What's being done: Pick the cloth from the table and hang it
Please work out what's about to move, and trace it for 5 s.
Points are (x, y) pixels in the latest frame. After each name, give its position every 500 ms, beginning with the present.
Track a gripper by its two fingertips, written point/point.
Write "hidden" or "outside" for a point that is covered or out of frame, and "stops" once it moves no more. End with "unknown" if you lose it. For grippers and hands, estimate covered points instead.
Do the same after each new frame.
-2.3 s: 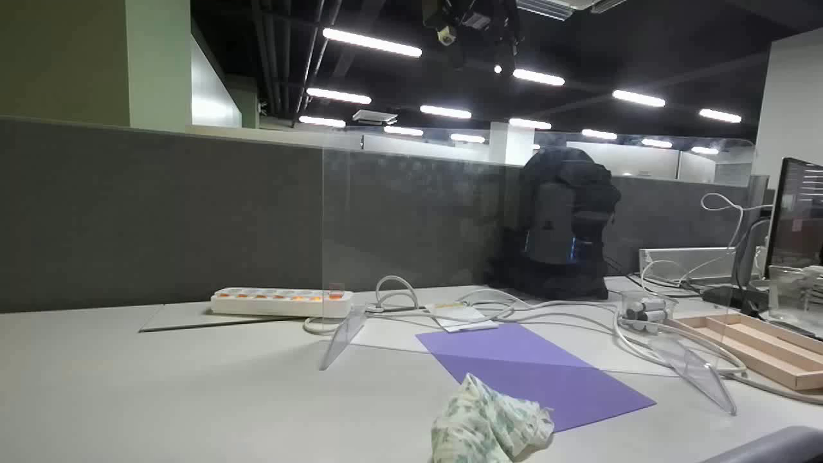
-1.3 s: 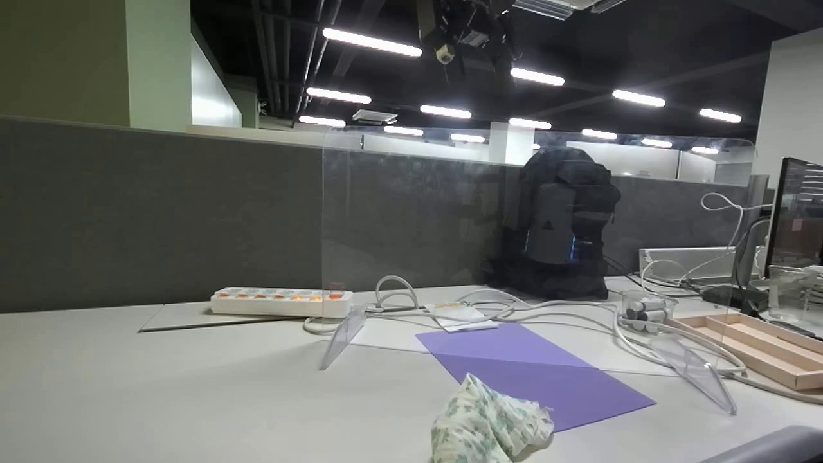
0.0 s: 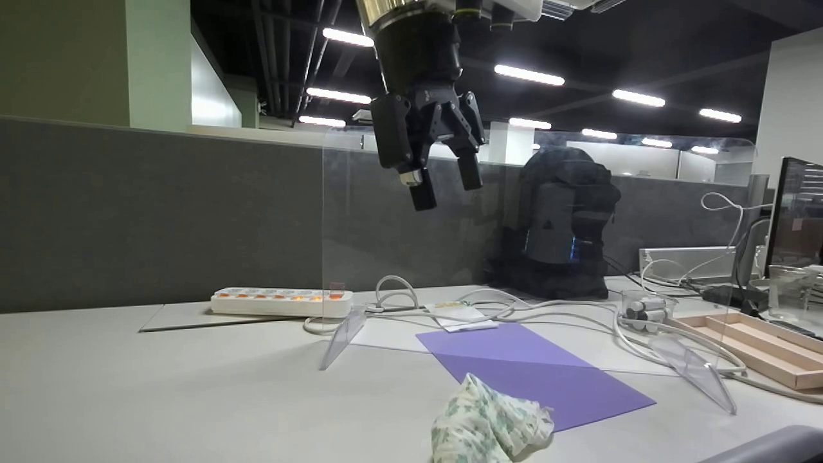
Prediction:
gripper: (470, 189)/(428, 207) (459, 201)/(417, 220) (482, 254)/(447, 270) (507, 275)/(477, 293) (494, 292)/(457, 316) (495, 326)/(454, 353) (520, 373)/(479, 408) (521, 404)/(497, 424) (508, 417)/(507, 418) (487, 404)/(484, 407) (473, 378)/(445, 398)

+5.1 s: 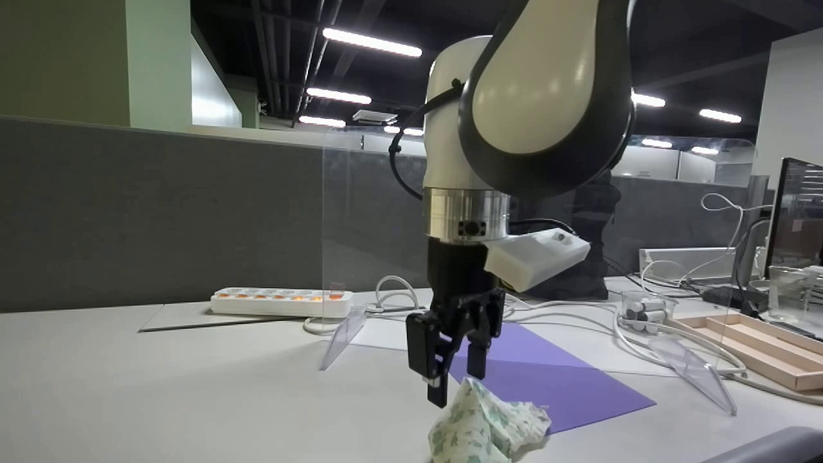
white cloth with green pattern: (485, 428) (485, 428) (485, 431) (466, 424) (447, 392) (430, 322) (420, 260) (428, 191) (424, 95) (452, 75) (449, 98)
gripper: (472, 374)/(438, 400) (477, 382)/(441, 410) (471, 406)/(458, 417) (456, 409)/(456, 409) (418, 311)/(417, 312) (401, 168)/(400, 168) (411, 154)/(410, 154) (428, 99)/(427, 99) (430, 8)/(430, 8) outside (450, 13)/(449, 13)

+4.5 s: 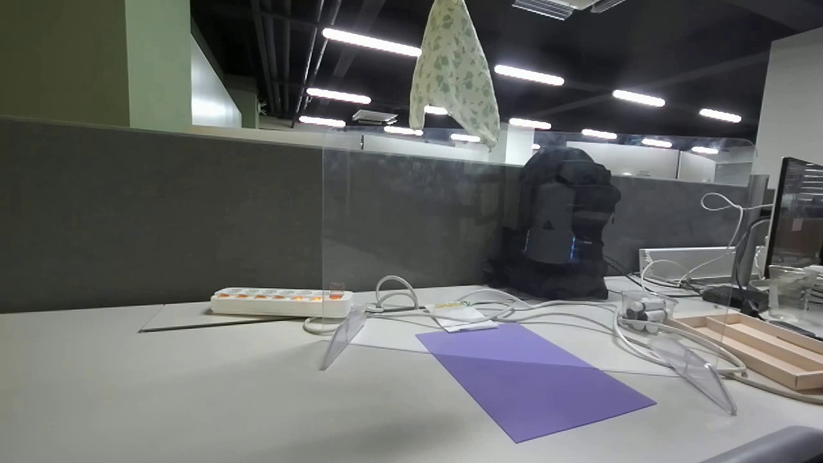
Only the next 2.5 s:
white cloth with green pattern: (454, 75) (449, 100) (459, 118) (469, 134) (468, 153) (467, 172)
gripper: outside (450, 16)/(450, 16) (471, 39)/(470, 39) (490, 57)/(490, 57) (499, 65)/(498, 65) (511, 67)/(487, 67)

